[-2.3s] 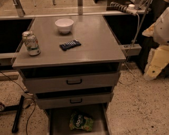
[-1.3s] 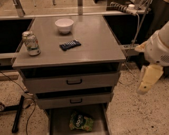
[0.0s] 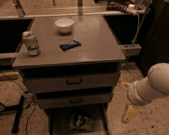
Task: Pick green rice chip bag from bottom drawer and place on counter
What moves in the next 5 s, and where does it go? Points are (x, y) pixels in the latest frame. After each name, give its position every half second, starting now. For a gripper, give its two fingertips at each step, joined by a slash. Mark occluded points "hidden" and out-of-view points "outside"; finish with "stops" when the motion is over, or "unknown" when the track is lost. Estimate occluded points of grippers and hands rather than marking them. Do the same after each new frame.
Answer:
robot gripper: (122, 83)/(124, 122) (118, 87)/(121, 125) (115, 94)/(116, 129) (112, 101)/(112, 134) (109, 103)/(109, 133) (108, 103)/(108, 133) (106, 103)/(107, 132) (104, 103)/(104, 130) (103, 104)/(102, 129) (102, 105)/(101, 130) (98, 107)/(97, 131)

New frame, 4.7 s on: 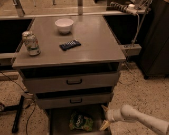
green rice chip bag: (81, 121) (81, 121) (81, 121) (81, 121) (81, 121) (81, 121) (81, 121) (81, 121) (81, 121) (84, 120) (88, 117)
robot gripper: (101, 105)/(101, 130) (96, 108)/(96, 132) (91, 112)/(91, 134) (86, 113)/(87, 134) (84, 113)/(84, 133) (84, 114)/(82, 131) (83, 117)/(81, 128) (83, 117)/(82, 126) (83, 117)/(82, 126) (86, 115)/(85, 124) (90, 112)/(89, 121)

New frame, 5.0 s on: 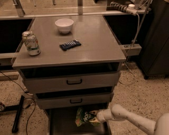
green rice chip bag: (88, 117) (93, 116) (98, 111) (103, 105) (106, 100) (108, 96) (110, 92) (107, 77) (103, 63) (103, 55) (103, 48)
robot gripper: (90, 112)/(89, 121) (94, 110)/(94, 120) (99, 106)/(100, 116) (105, 100)/(105, 110) (108, 94)/(109, 106) (110, 90)/(111, 102) (112, 85)/(114, 98) (108, 69)/(110, 83) (105, 53)/(106, 68) (105, 46)/(106, 60) (105, 39)/(106, 52)

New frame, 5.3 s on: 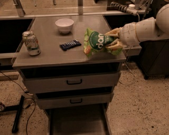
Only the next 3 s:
green rice chip bag: (102, 43) (101, 39) (100, 37) (100, 36) (100, 36) (100, 36) (102, 37)
robot gripper: (105, 35)/(105, 47) (104, 32)/(103, 43) (103, 30)/(100, 41) (104, 30)/(100, 40) (104, 30)/(100, 40) (104, 30)/(99, 42) (110, 21)/(98, 52)

